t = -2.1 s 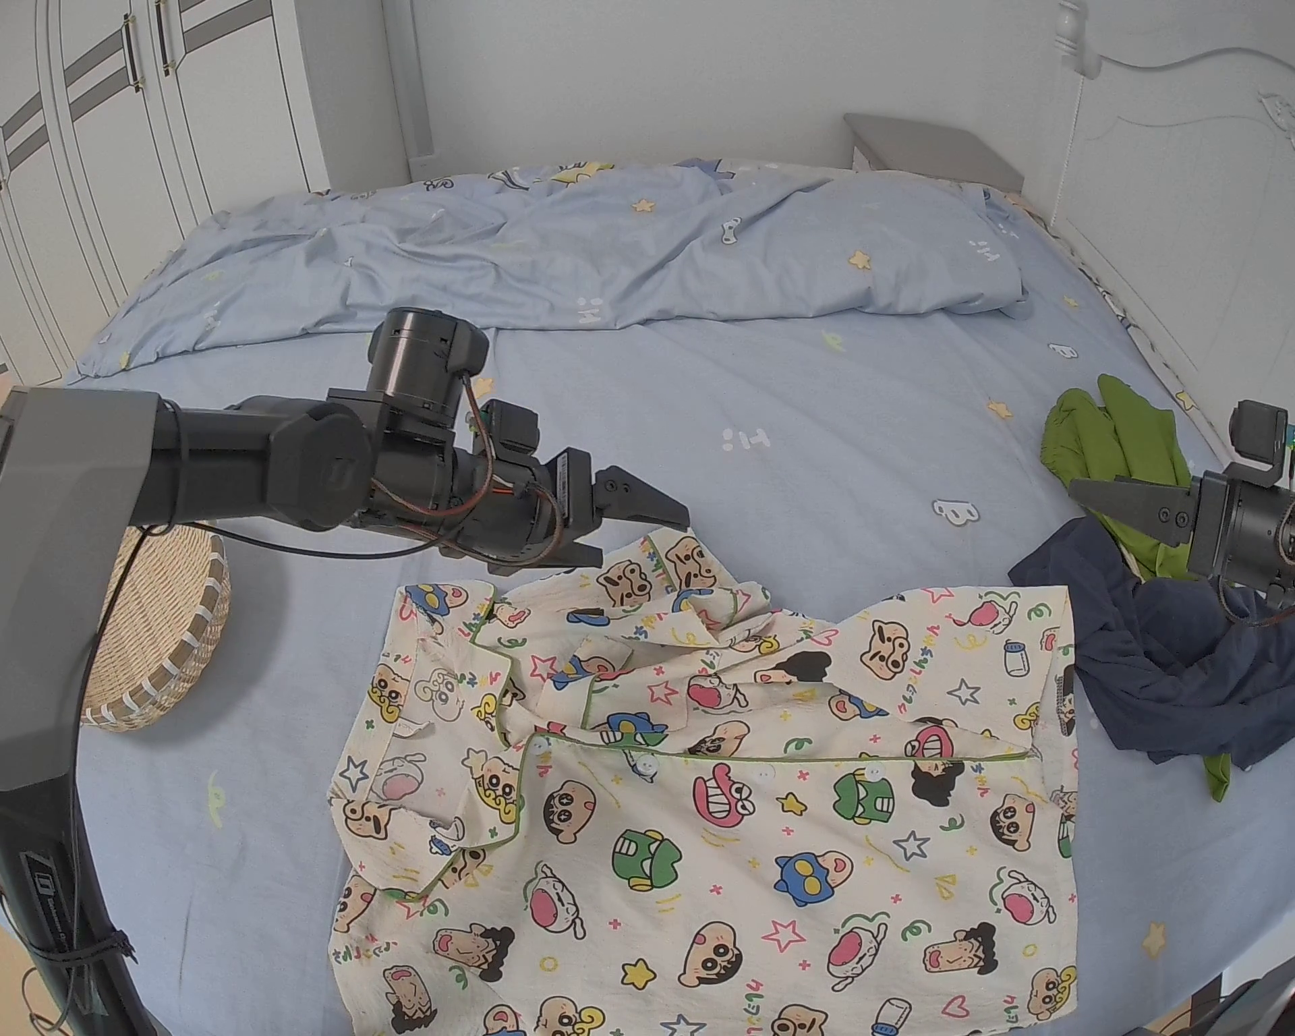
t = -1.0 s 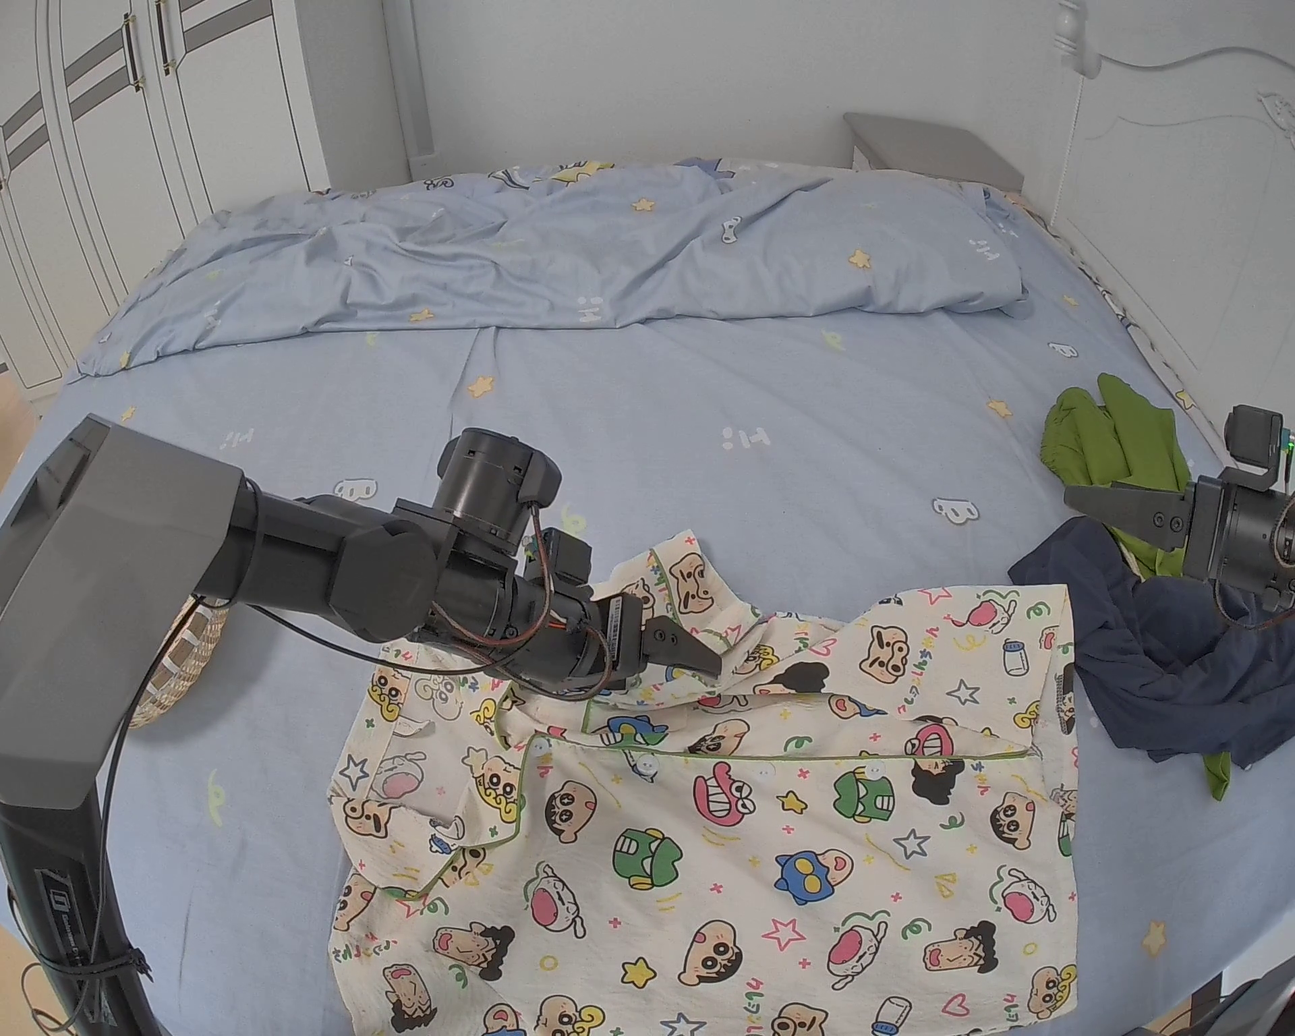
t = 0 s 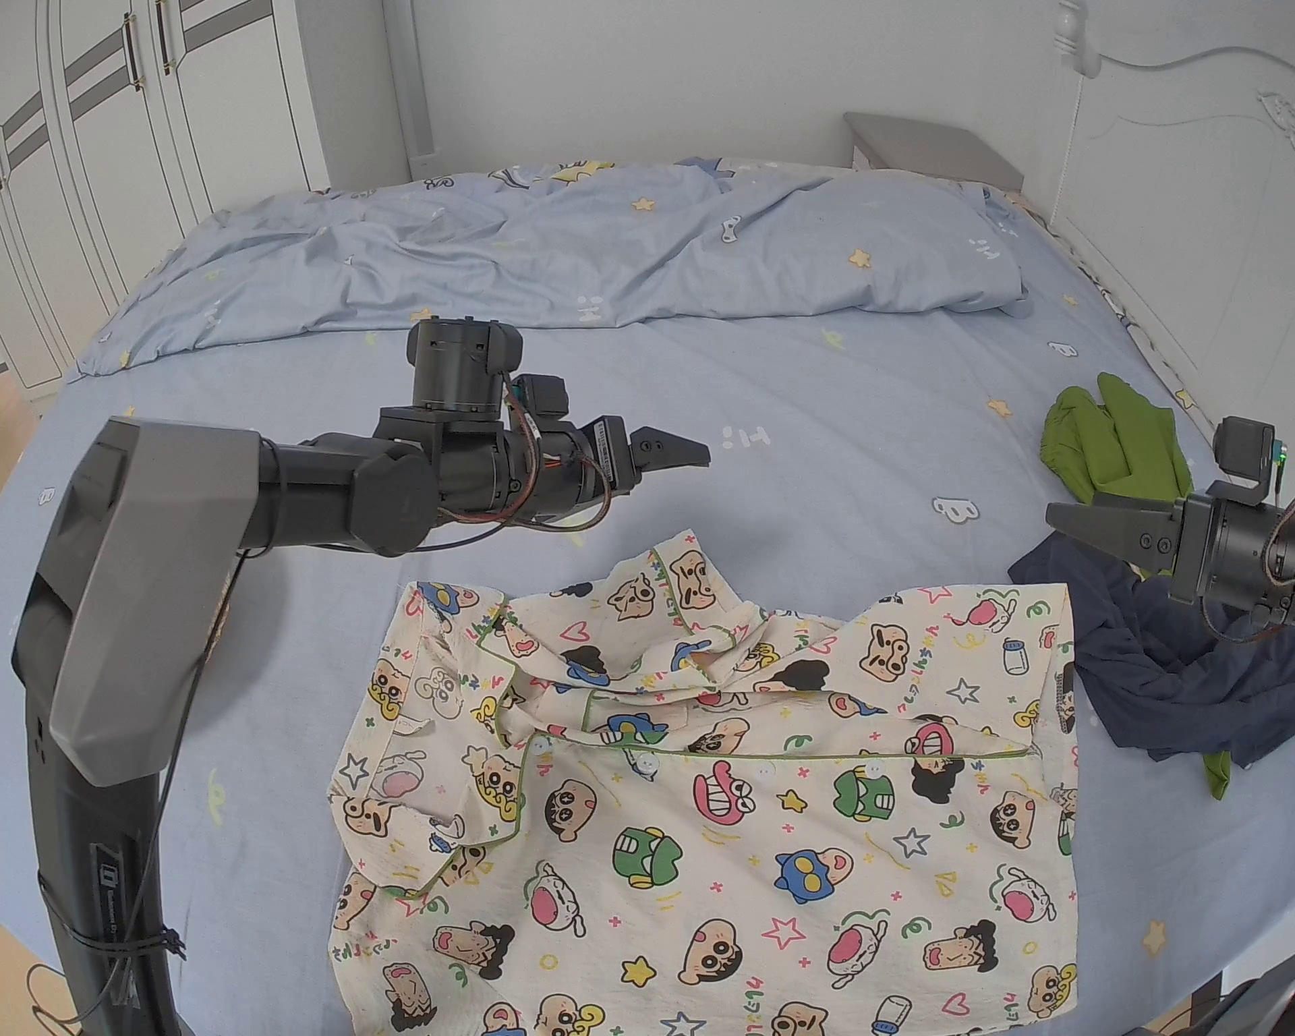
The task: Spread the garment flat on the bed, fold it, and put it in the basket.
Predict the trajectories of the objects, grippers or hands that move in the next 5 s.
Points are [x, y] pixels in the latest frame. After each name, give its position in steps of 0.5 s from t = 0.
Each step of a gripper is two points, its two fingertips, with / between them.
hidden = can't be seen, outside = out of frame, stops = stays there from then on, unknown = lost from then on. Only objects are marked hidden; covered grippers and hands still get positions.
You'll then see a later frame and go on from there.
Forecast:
cream cartoon-print pajama shirt: [700, 819] [700, 819] [700, 819] [699, 818] [696, 810] [693, 801] [692, 801] [692, 800] [689, 793] stops
robot's left gripper: [620, 486]/[696, 456] [618, 522]/[690, 496] [618, 553]/[690, 529] [650, 563]/[659, 560] [623, 495]/[627, 493] [545, 466]/[549, 463] [510, 528]/[514, 525] [513, 531]/[516, 528] [509, 416]/[513, 414] [517, 399]/[521, 396] [509, 410]/[513, 408]

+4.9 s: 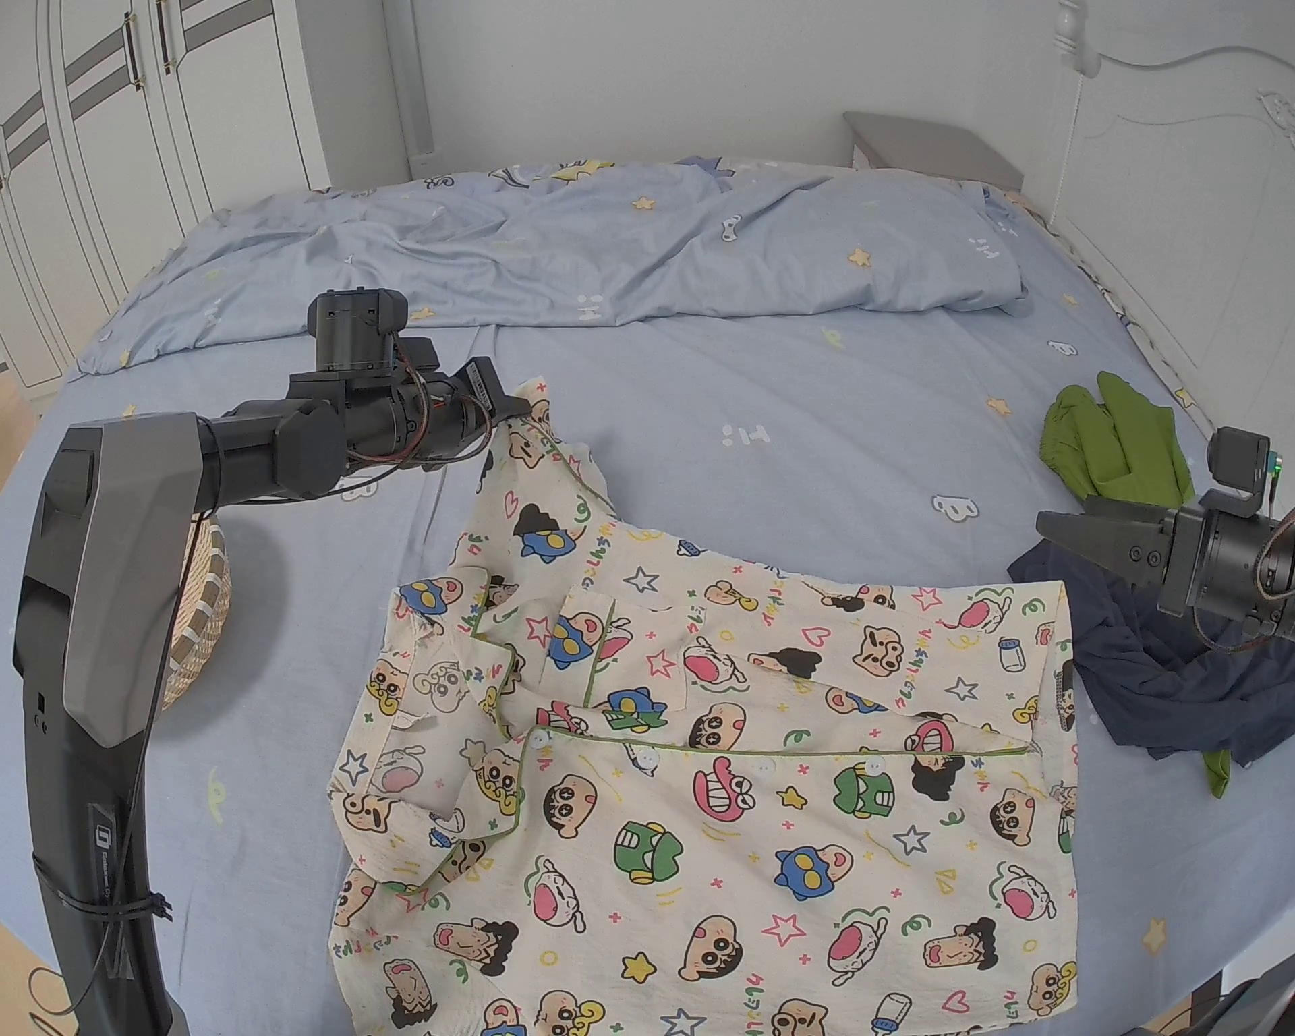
cream cartoon-print pajama shirt: [686, 787] [681, 785] [678, 783] [678, 783] [678, 783] [678, 783] [678, 782] [678, 781] [681, 771] [683, 758] [682, 758]
robot's left gripper: [515, 411]/[519, 408] [476, 409]/[480, 407] [447, 409]/[451, 406] stops
robot's right gripper: [1034, 525]/[1079, 508] [1023, 531]/[1073, 509] [1009, 528]/[1066, 514] [974, 547]/[1034, 553] [959, 585]/[1015, 593] [956, 570]/[1012, 575] [950, 581]/[1006, 585] [979, 582]/[982, 583] [990, 526]/[993, 527] [988, 510]/[991, 511] [996, 502]/[999, 502]

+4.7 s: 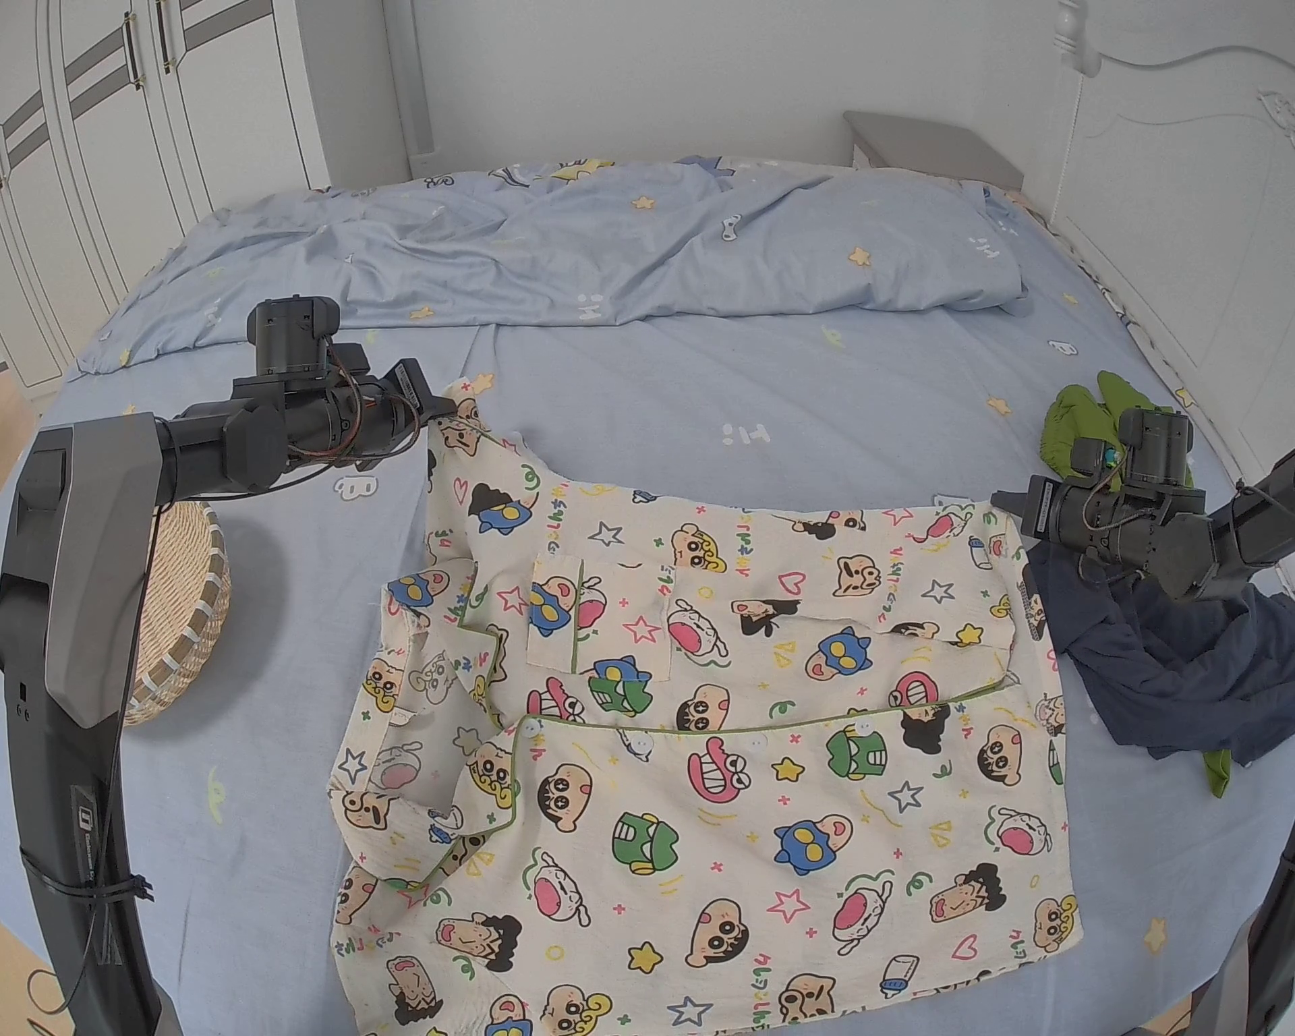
robot's left gripper: [441, 411]/[444, 408] [442, 414]/[446, 412] [437, 428]/[459, 411] [412, 441]/[471, 393] [373, 355]/[435, 298] [365, 308]/[430, 245] [361, 301]/[426, 238] stops
robot's right gripper: [989, 502]/[993, 503] [1000, 505]/[1004, 505] [985, 504]/[1017, 513] [993, 481]/[1049, 499] [1001, 531]/[1051, 553] [978, 638]/[1019, 656] [968, 636]/[1008, 652] [962, 655]/[988, 672] [979, 664]/[982, 666] [1015, 699]/[1018, 702] [1037, 712]/[1040, 714]

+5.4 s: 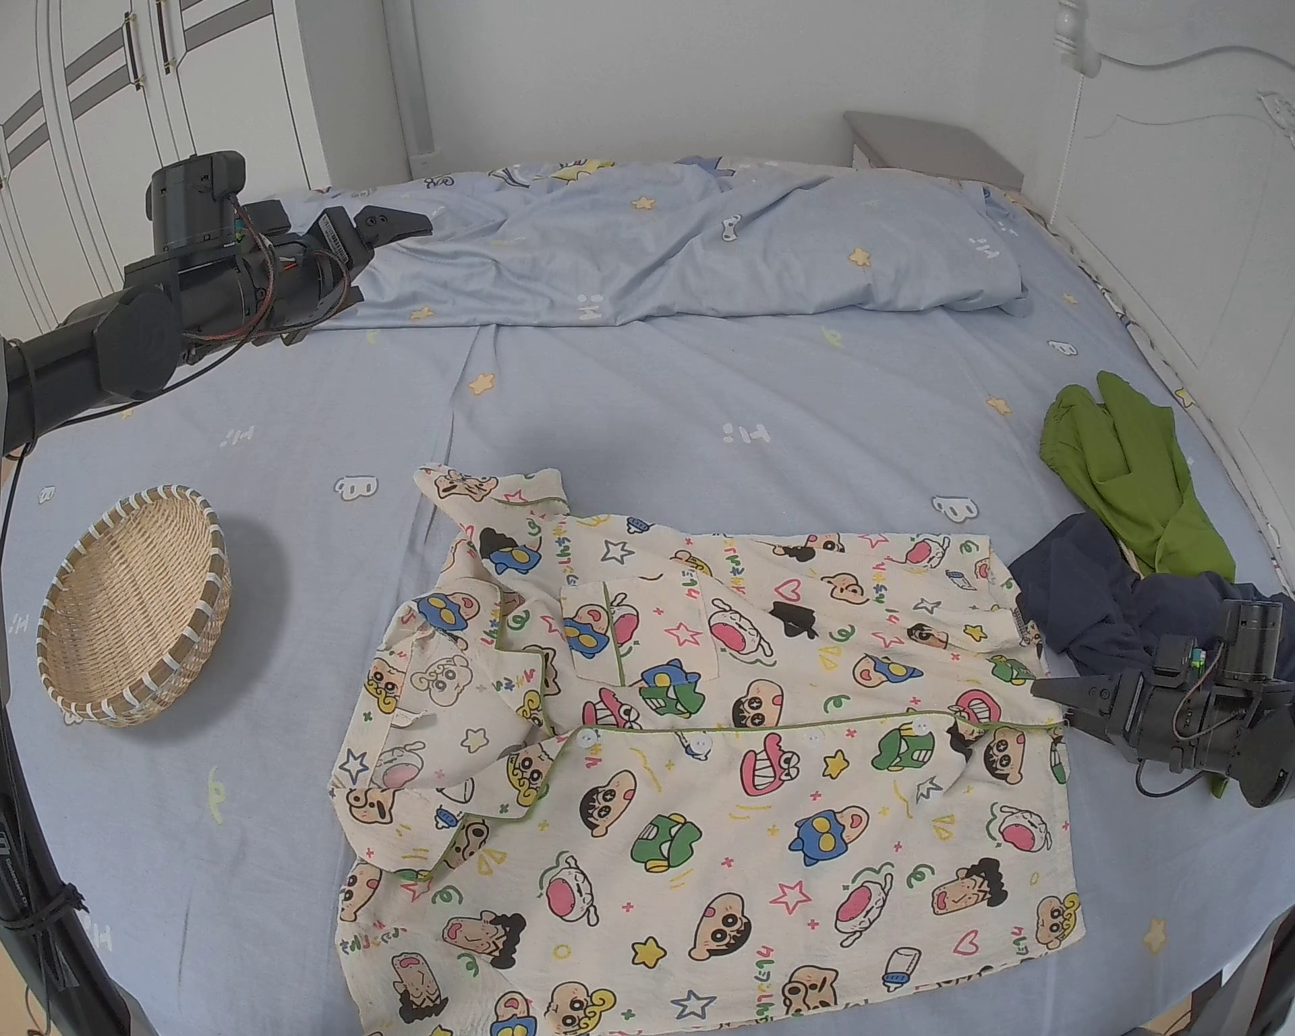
cream cartoon-print pajama shirt: [690, 771] [690, 771] [690, 771] [690, 771] [690, 766] [688, 728] [686, 687] stops
robot's left gripper: [355, 294]/[420, 229] [355, 303]/[416, 233] [330, 482]/[380, 400] [318, 809]/[367, 749] [327, 964]/[371, 976] [341, 998]/[382, 1035] [384, 954]/outside [478, 946]/outside [487, 963]/outside [486, 950]/outside [483, 942]/[555, 1024]
robot's right gripper: [1028, 691]/[1060, 721] [1033, 737]/[1064, 765] [1043, 801]/[1075, 828] [1051, 842]/[1084, 865] stops

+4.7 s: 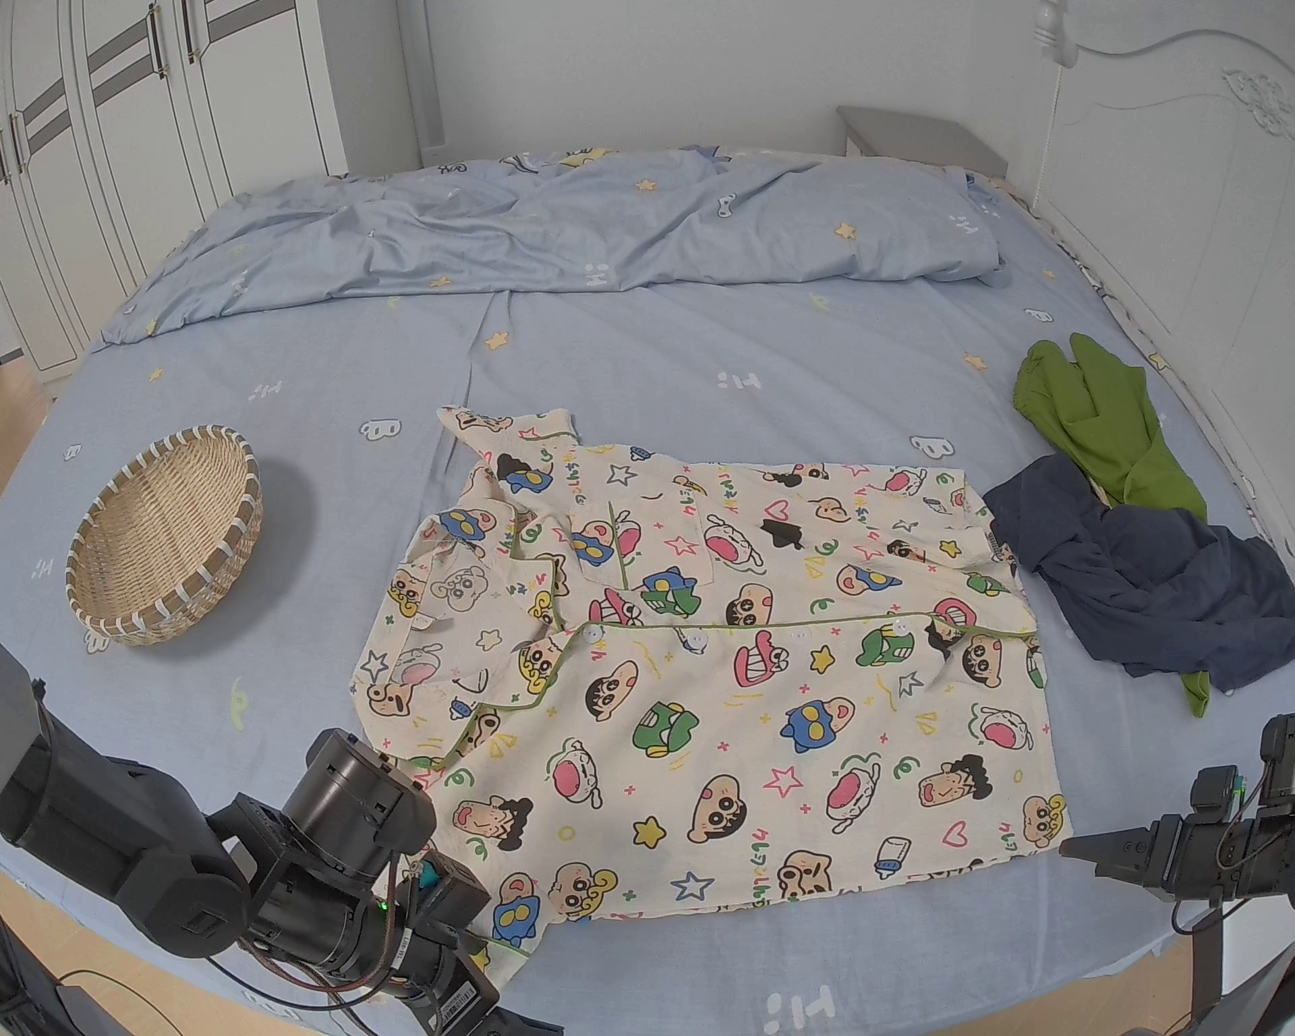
robot's left gripper: [480, 943]/[552, 1028] [485, 939]/[557, 1019] [511, 971]/[517, 977] [528, 993]/[534, 998] [550, 1015]/[555, 1020] [519, 983]/outside [535, 935]/[628, 999] [457, 735]/[539, 719] [399, 649]/[465, 605] [390, 638]/[455, 591] [383, 629]/[447, 579]
robot's right gripper: [1056, 850]/[1091, 868] [1057, 849]/[1092, 868] [1058, 848]/[1093, 867] [1060, 846]/[1095, 864] [1060, 846]/[1095, 864] [1060, 847]/[1095, 865] [1046, 857]/[1080, 874] [1027, 833]/[1054, 851] [1032, 824]/[1044, 836] [1051, 834]/[1052, 836] [1063, 853]/[1064, 856]

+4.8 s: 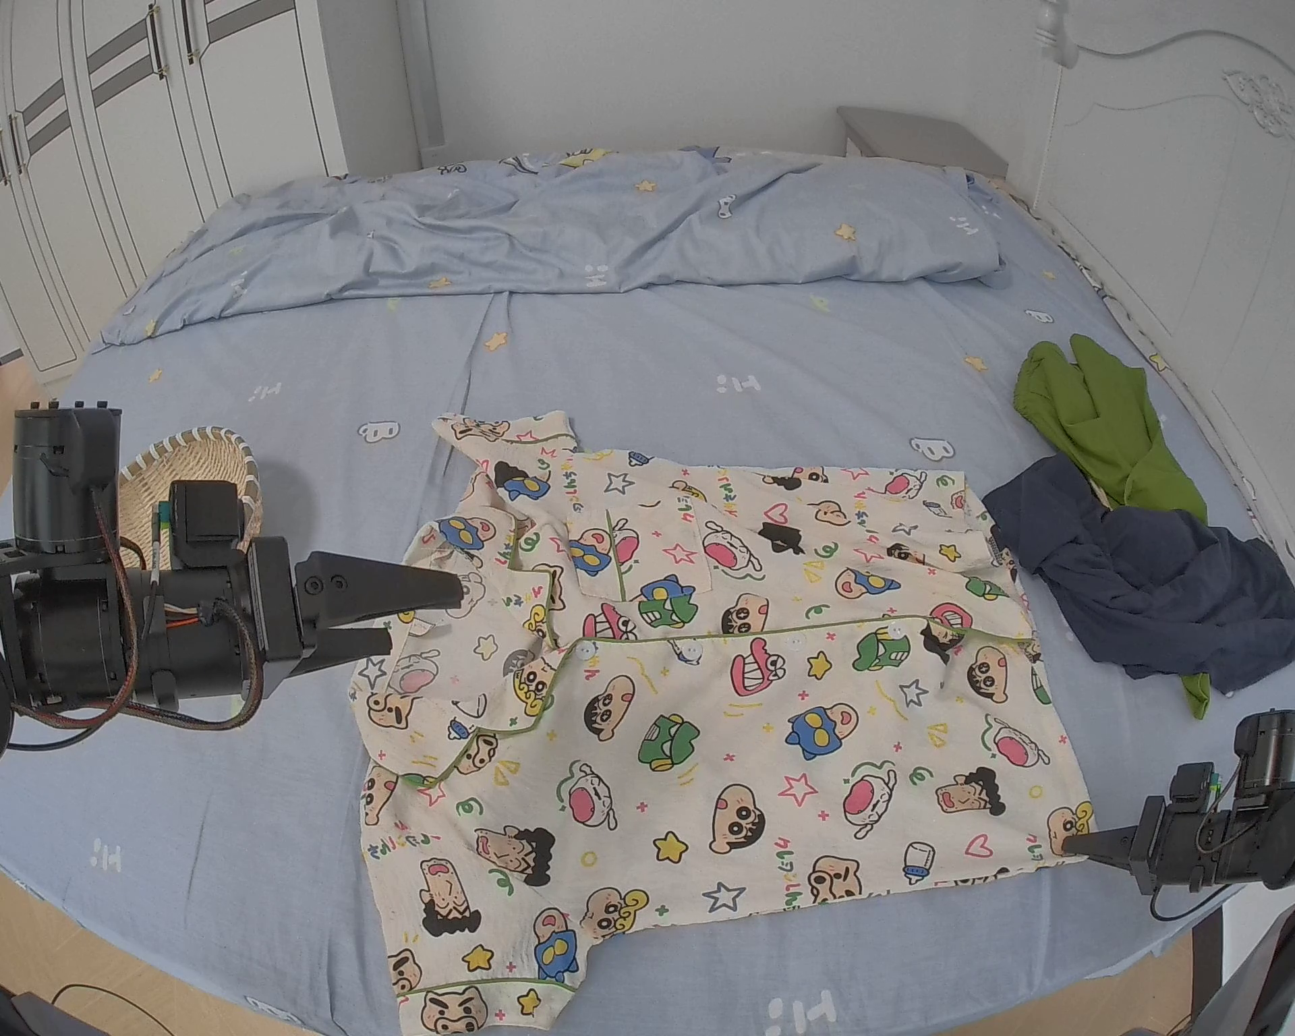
cream cartoon-print pajama shirt: [692, 698] [693, 699] [694, 700] [694, 700] [694, 711] [696, 753] [698, 789] stops
robot's left gripper: [384, 632]/[448, 582] [378, 623]/[442, 570] [364, 592]/[422, 517] [388, 501]/[444, 417] [409, 474]/[455, 367] [425, 479]/[471, 370] [476, 404]/[533, 308] [512, 382]/[585, 316] [518, 560]/[605, 527] [515, 399]/[601, 357] [517, 380]/[601, 347]
robot's right gripper: [1058, 846]/[1060, 849] [1070, 846]/[1072, 848] [1071, 812]/[1098, 845] [1117, 690]/[1142, 716] [1109, 513]/[1131, 553] [1095, 486]/[1116, 525] [1100, 478]/[1121, 518] [1113, 469]/[1132, 507] stops

